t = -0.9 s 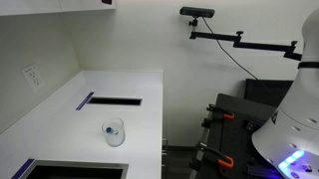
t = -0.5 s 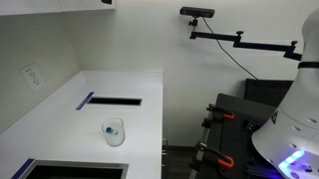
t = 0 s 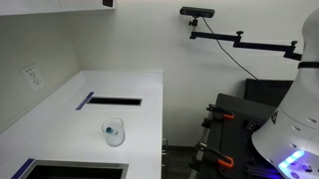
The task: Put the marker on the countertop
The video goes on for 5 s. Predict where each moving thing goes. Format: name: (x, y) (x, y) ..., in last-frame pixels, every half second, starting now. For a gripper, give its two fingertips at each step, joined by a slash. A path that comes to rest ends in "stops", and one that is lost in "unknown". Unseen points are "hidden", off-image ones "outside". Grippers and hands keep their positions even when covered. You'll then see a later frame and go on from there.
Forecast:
green marker: (112, 131) (112, 131) (112, 131) (112, 131) (112, 131) (112, 131) (112, 131) (108, 131) (103, 116) (104, 101) (120, 99)
clear glass cup: (114, 132) (114, 132) (114, 132) (114, 132) (114, 132) (114, 132) (114, 132) (109, 133) (107, 132) stops
gripper: (105, 5)/outside (130, 62)/(103, 61) (133, 98)/(108, 100) (119, 112)/(97, 111) (116, 121)/(99, 121) (116, 127)/(103, 127) (114, 130)/(103, 130) (111, 131)/(104, 132) (105, 120)/(98, 120) (107, 95)/(100, 94) (127, 98)/(121, 98)

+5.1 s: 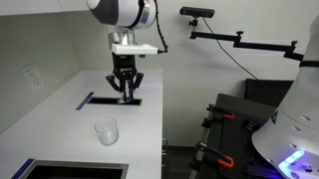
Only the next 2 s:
green marker: (125, 100) (131, 104) (134, 112) (137, 119) (138, 121)
gripper: (131, 100)/(125, 101) (137, 105)/(133, 108) (139, 114)/(135, 116) (143, 115)/(136, 120) (139, 104)/(121, 111)

